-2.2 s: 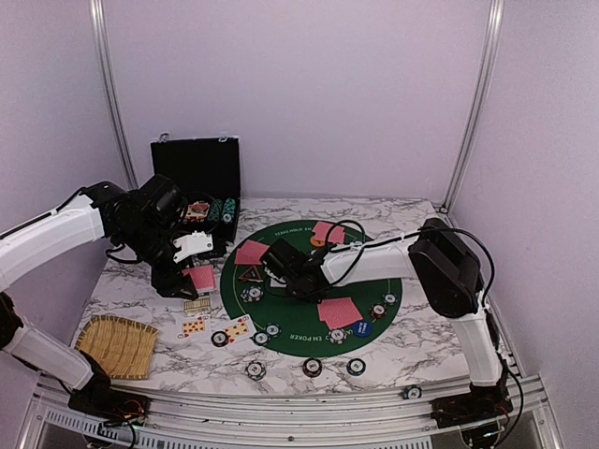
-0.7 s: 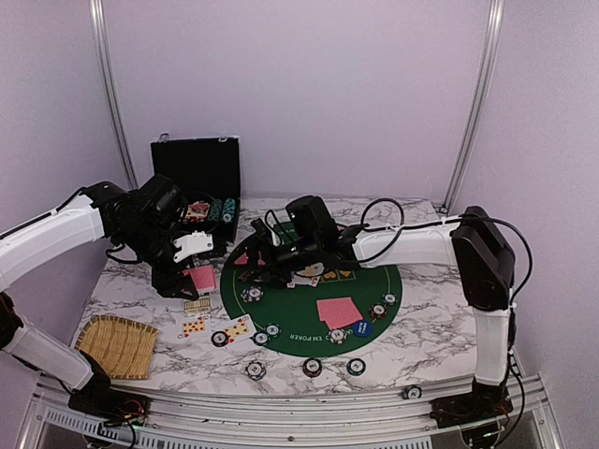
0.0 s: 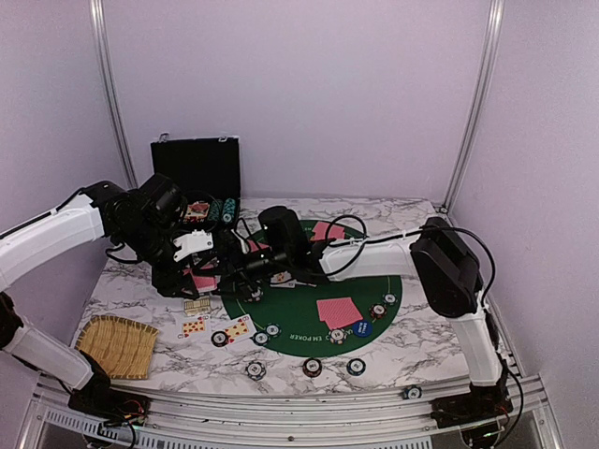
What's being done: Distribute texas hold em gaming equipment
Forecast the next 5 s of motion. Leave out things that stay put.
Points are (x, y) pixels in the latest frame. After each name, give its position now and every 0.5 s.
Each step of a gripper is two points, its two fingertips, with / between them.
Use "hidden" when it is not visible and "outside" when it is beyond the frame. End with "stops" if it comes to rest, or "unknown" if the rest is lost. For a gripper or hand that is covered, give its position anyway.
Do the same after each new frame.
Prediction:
red-backed playing card: (199, 277) (202, 277) (206, 276) (208, 275) (209, 274) (208, 273) (229, 266) (286, 258) (325, 262) (325, 269) (325, 271)
robot's right gripper: (194, 272)/(212, 292) (192, 279)/(209, 299) (210, 277)/(220, 292) (220, 275)/(224, 282) (226, 272)/(227, 274) (217, 269)/(221, 279) (227, 274)/(227, 274) (304, 255)/(304, 255) (336, 273)/(336, 273) (336, 271)/(341, 275) (336, 258)/(355, 271)

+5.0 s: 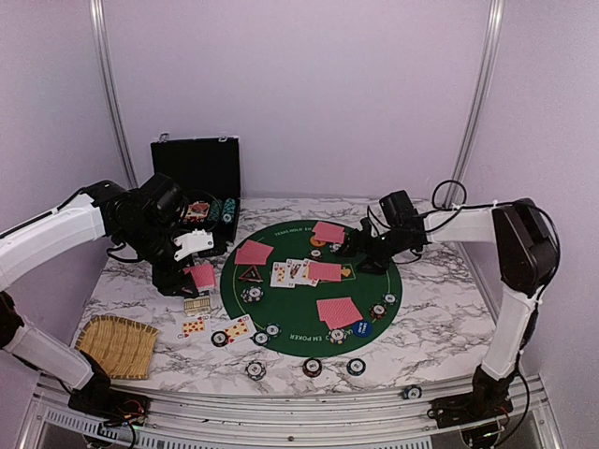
robot's right gripper: (335, 255)/(355, 269) (241, 269)/(260, 288) (204, 272)/(220, 294) (190, 279)/(205, 300) (196, 282)/(208, 301) (207, 279)/(214, 291) (216, 276)/(219, 282) (210, 272)/(221, 290) (197, 279)/(208, 295) (211, 276)/(216, 285) (218, 278)/(219, 281)

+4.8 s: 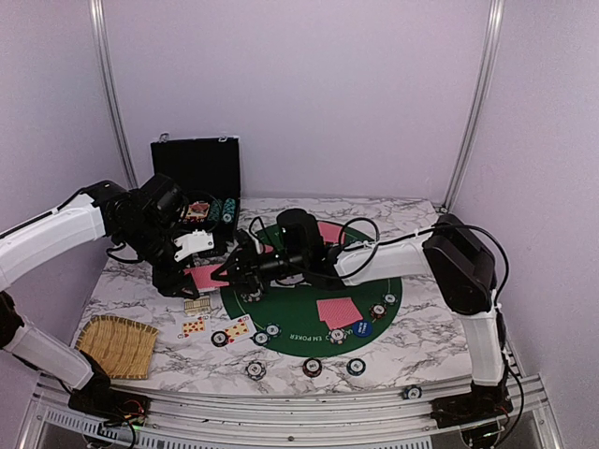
red-backed card deck: (199, 279) (199, 279) (199, 279) (199, 277) (199, 278) (198, 281) (198, 281) (197, 280) (197, 280) (196, 284) (183, 290)
red-backed number card: (210, 277) (217, 290) (237, 335) (241, 344) stops
red-backed playing card: (199, 277) (199, 277) (199, 277) (199, 275) (201, 276) (208, 278) (210, 277) (213, 275) (234, 271) (293, 251) (320, 265)
robot's left gripper: (193, 273)/(196, 296) (193, 272)/(196, 295) (193, 272)/(196, 295) (193, 271)/(197, 294) (194, 272)/(197, 295) (193, 274)/(196, 297) (193, 274)/(196, 297) (192, 274)/(195, 297) (192, 273)/(195, 296) (190, 278)/(193, 301) (175, 286)/(180, 307)
robot's right gripper: (214, 277)/(217, 282) (228, 284)/(229, 286) (228, 279)/(232, 289) (205, 262)/(215, 280) (194, 275)/(204, 292) (207, 279)/(214, 291) (213, 277)/(217, 284) (221, 279)/(221, 280) (243, 270)/(243, 270) (307, 241)/(307, 241) (330, 270)/(330, 270)

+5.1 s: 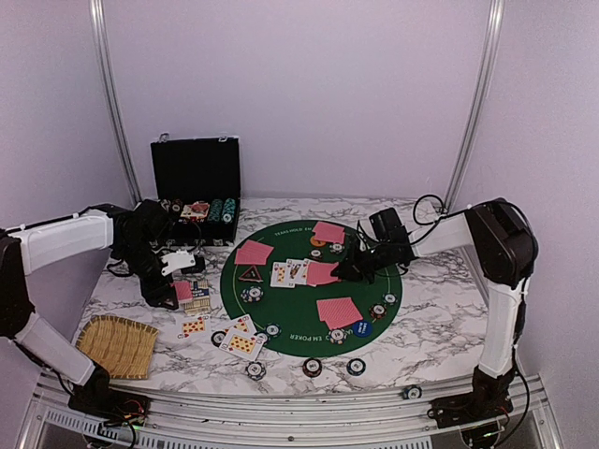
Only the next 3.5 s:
red-backed card deck: (179, 292) (172, 290) (167, 289) stops
robot's left gripper: (171, 287)/(176, 307) (157, 284)/(163, 302) (159, 284)/(166, 301) (158, 277)/(170, 302) (152, 245)/(172, 265) (146, 251)/(172, 261) (135, 246)/(163, 251) (126, 251)/(156, 253)
robot's right gripper: (332, 274)/(333, 274) (331, 268)/(345, 278) (333, 249)/(359, 263) (341, 248)/(368, 262) (386, 220)/(417, 233) (451, 239)/(485, 251) (455, 248)/(489, 258) (443, 255)/(478, 258)

